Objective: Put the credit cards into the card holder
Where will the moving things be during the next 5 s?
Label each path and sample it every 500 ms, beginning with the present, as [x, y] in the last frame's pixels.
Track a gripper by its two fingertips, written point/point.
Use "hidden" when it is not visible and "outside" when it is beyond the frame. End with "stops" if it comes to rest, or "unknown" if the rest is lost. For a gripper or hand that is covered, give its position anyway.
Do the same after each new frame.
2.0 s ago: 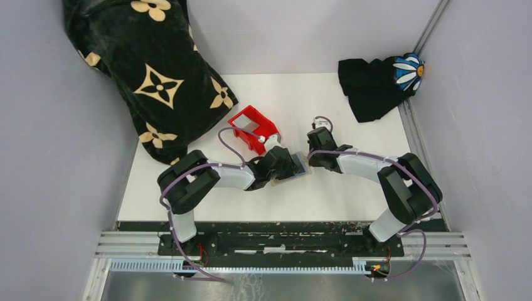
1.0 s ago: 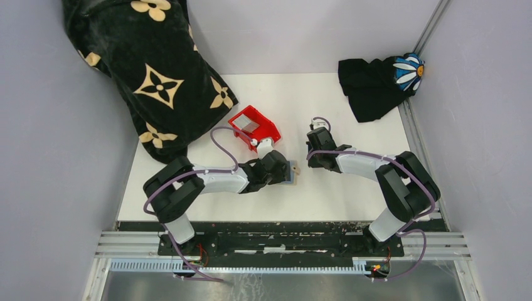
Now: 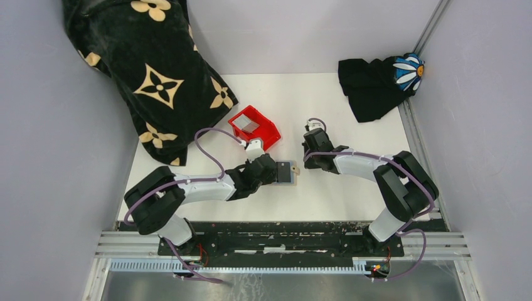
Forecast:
robot's left gripper: [268, 172]/[275, 171] [269, 172]/[269, 172] [271, 170]/[271, 170] [277, 171]/[277, 171] [283, 173]/[283, 173] [285, 173]/[285, 173] [285, 173]/[285, 173] [280, 160]/[283, 160] [241, 162]/[253, 159] [220, 153]/[233, 142] [224, 152]/[232, 141]
robot's right gripper: [306, 162]/[307, 162] [305, 163]/[306, 163] [305, 163]/[306, 163] [305, 162]/[305, 162] [304, 161]/[304, 161] [304, 161]/[304, 161] [304, 161]/[304, 161] [305, 161]/[306, 161] [301, 143]/[305, 142] [261, 111]/[268, 108] [242, 113]/[247, 110]

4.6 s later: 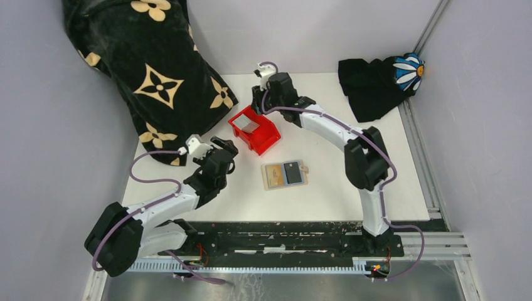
gold credit card: hidden hidden hidden hidden hidden hidden hidden hidden [267, 129] [273, 141] [279, 171]
robot's left gripper: [219, 152]/[229, 141] [226, 151]/[234, 140] [232, 147]/[239, 137] [233, 143]/[240, 132] [231, 142]/[238, 131] [229, 142]/[236, 132] [227, 142]/[235, 132] [226, 138]/[234, 128] [223, 135]/[231, 125] [241, 138]/[247, 134] [263, 155]/[268, 156]
robot's right gripper: [252, 107]/[258, 104] [242, 116]/[248, 113] [241, 118]/[248, 116] [242, 118]/[250, 116] [244, 118]/[247, 117] [245, 119]/[248, 118] [245, 120]/[248, 119] [249, 120]/[250, 120] [261, 118]/[261, 118] [277, 135]/[277, 135] [281, 162]/[281, 162]

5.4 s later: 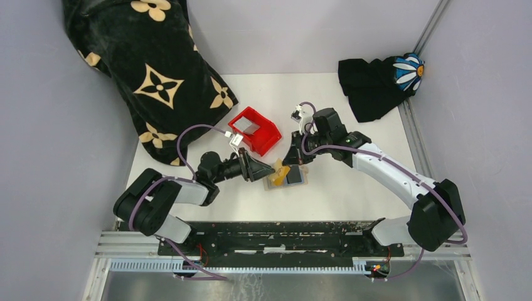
gold credit card: [279, 172] [277, 171] [274, 170] [274, 164] [276, 164] [278, 165] [278, 163] [278, 160] [280, 162] [288, 163] [295, 172]
robot's left gripper: [272, 167]/[274, 170] [276, 174]/[276, 174] [272, 168]/[272, 168] [274, 163]/[274, 163] [275, 163]/[275, 163] [276, 163]/[276, 163] [276, 161]/[276, 161] [277, 159]/[277, 159] [276, 159]/[277, 158] [270, 165]/[272, 162] [269, 169]/[271, 169]
robot's right gripper: [283, 163]/[283, 163] [281, 164]/[281, 164] [285, 159]/[288, 159] [286, 161]/[289, 160] [283, 157]/[286, 157] [283, 159]/[285, 159] [282, 160]/[286, 160] [278, 159]/[281, 160] [277, 157]/[277, 157] [288, 161]/[288, 161] [296, 174]/[296, 174]

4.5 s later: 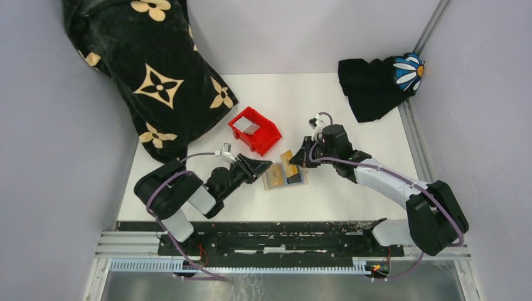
gold credit card: [289, 163] [296, 173] [302, 171] [305, 168] [306, 167] [305, 165] [305, 166] [304, 164] [295, 170] [287, 174] [287, 175]
robot's left gripper: [269, 164]/[272, 162] [269, 170]/[270, 170] [266, 175]/[266, 175] stops
robot's right gripper: [290, 162]/[290, 162] [297, 173]/[297, 173] [304, 168]/[304, 168] [306, 167]/[306, 167] [306, 164]/[306, 164] [306, 163]/[306, 163] [305, 163]/[305, 163] [304, 162]/[304, 162] [294, 168]/[294, 168] [287, 172]/[287, 172] [287, 172]/[287, 172]

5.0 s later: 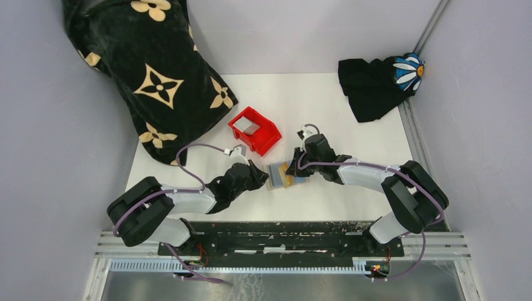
robot's left gripper: [268, 174]/[268, 174] [276, 175]/[276, 175] [278, 174]/[278, 174] [279, 173]/[279, 173] [279, 173]/[279, 173] [279, 173]/[279, 173] [278, 174]/[278, 174] [277, 174]/[277, 174] [270, 175]/[270, 175] [262, 180]/[262, 180] [262, 180]/[262, 180]

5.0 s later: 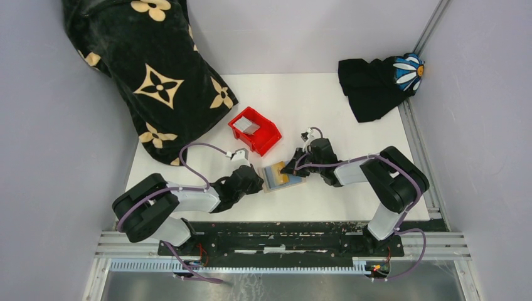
robot's right gripper: [282, 171]/[282, 171] [281, 172]/[281, 172] [279, 172]/[279, 172] [278, 172]/[278, 172] [280, 174]/[280, 174] [277, 174]/[277, 174] [276, 175]/[280, 175] [282, 177]/[287, 177] [293, 176]/[301, 175] [299, 175]/[308, 173] [297, 171]/[306, 169]

